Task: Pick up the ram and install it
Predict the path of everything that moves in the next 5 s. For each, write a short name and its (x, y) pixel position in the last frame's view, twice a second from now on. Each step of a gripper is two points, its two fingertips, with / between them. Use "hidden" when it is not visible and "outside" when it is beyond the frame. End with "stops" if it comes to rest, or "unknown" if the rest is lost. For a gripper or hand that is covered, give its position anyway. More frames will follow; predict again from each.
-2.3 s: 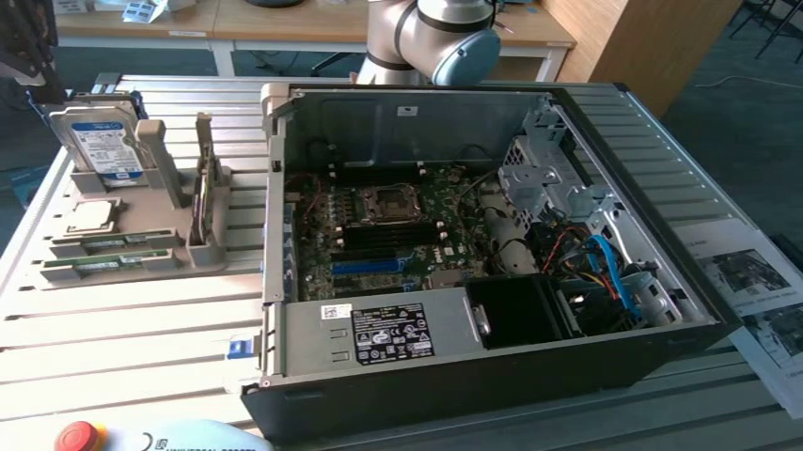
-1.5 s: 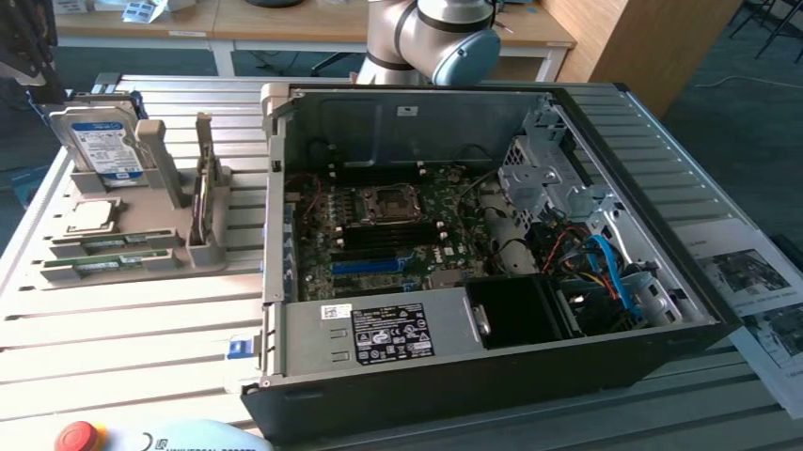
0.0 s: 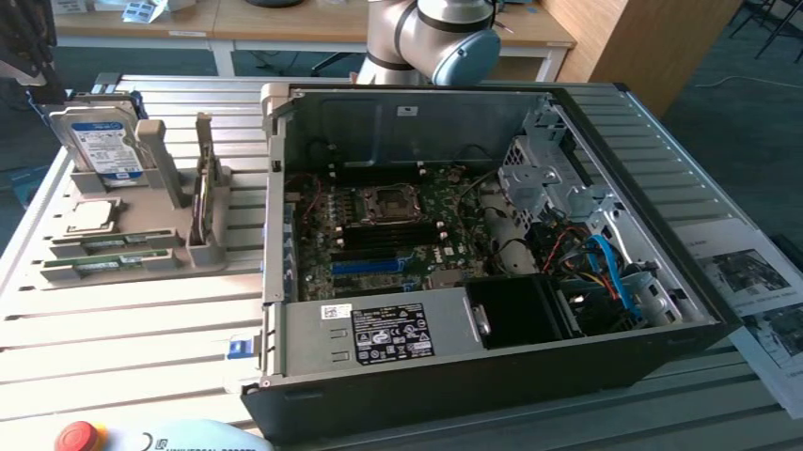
gripper: (56, 105)/(56, 106) (56, 105)/(56, 106) (56, 105)/(56, 106) (57, 106)/(57, 107) (57, 107)/(57, 108) (58, 108)/(58, 108) (59, 110)/(59, 110) (61, 113)/(61, 114) (63, 117)/(63, 118) (70, 128)/(69, 129) (72, 132)/(71, 132)

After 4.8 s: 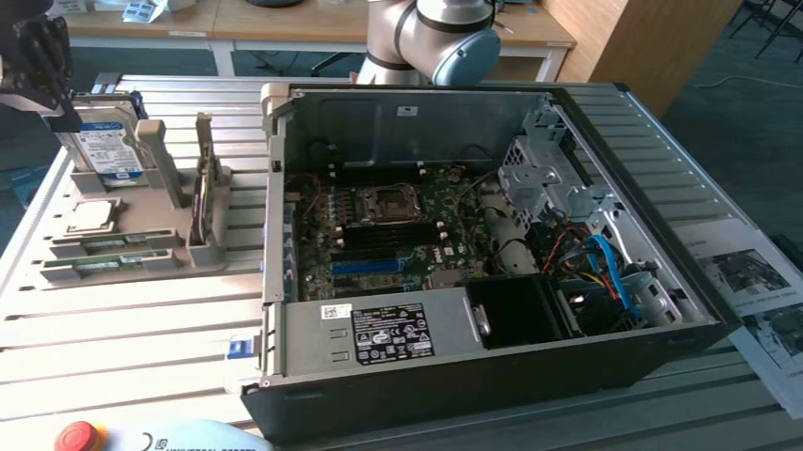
gripper: (72, 132)/(72, 132) (72, 132)/(72, 132) (72, 132)/(72, 132) (73, 129)/(70, 135) (74, 129)/(70, 137) (77, 134)/(73, 142) (78, 137)/(74, 146) (78, 138)/(74, 147) (77, 141)/(73, 150) stops

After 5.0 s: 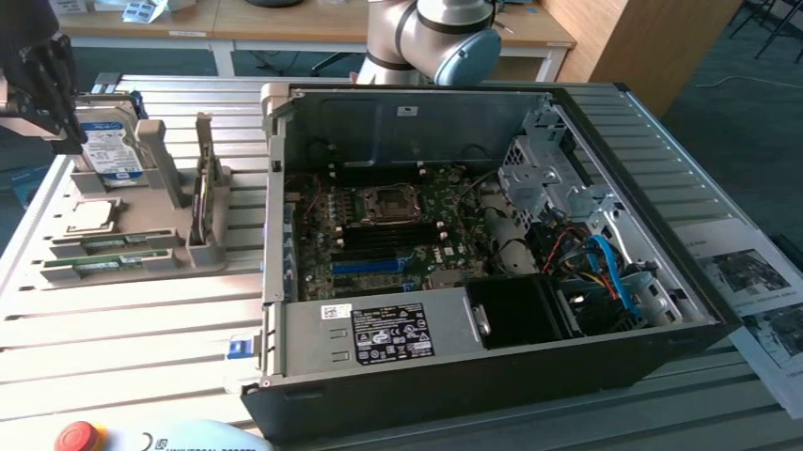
gripper: (78, 146)/(74, 155) (80, 151)/(76, 160) (83, 157)/(79, 166) (86, 162)/(83, 171) (89, 168)/(86, 177) (92, 172)/(88, 181) (95, 177)/(91, 186) (97, 181)/(94, 190) (100, 185)/(96, 194) (102, 189)/(99, 198) (104, 193)/(101, 202)

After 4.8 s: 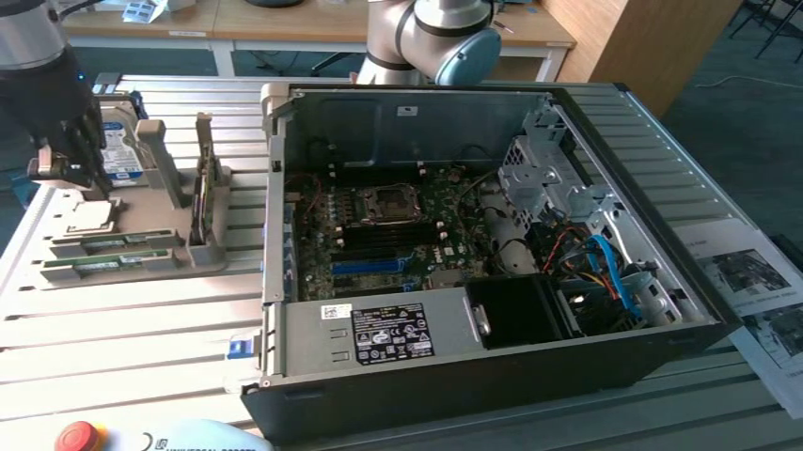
gripper: (103, 192)/(100, 200) (106, 196)/(103, 205) (107, 199)/(104, 208) (107, 199)/(105, 208) (107, 202)/(104, 210) (105, 205)/(102, 214) (104, 210)/(101, 219) (103, 215)/(99, 224) (101, 219)/(98, 228) stops

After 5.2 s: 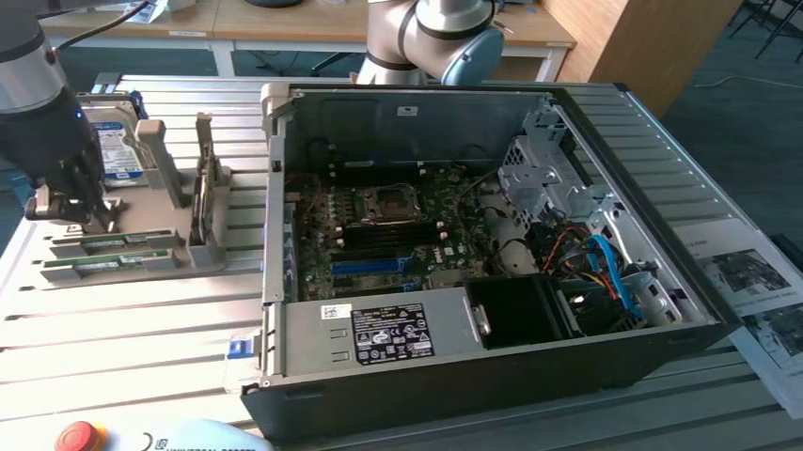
gripper: (102, 223)/(99, 232) (105, 227)/(102, 237) (107, 231)/(104, 241) (107, 232)/(104, 242) (107, 232)/(104, 242) (107, 232)/(104, 242) (107, 235)/(104, 244) (106, 235)/(104, 245) (108, 237)/(105, 247) stops

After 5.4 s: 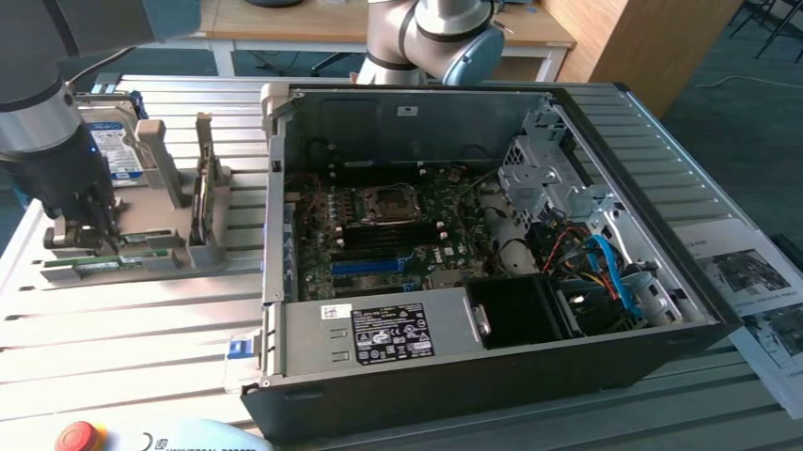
gripper: (112, 245)/(109, 254) (112, 246)/(110, 255) (114, 246)/(111, 255) (117, 246)/(115, 255) (122, 246)/(119, 255) (123, 246)/(120, 255) (124, 247)/(121, 256) stops

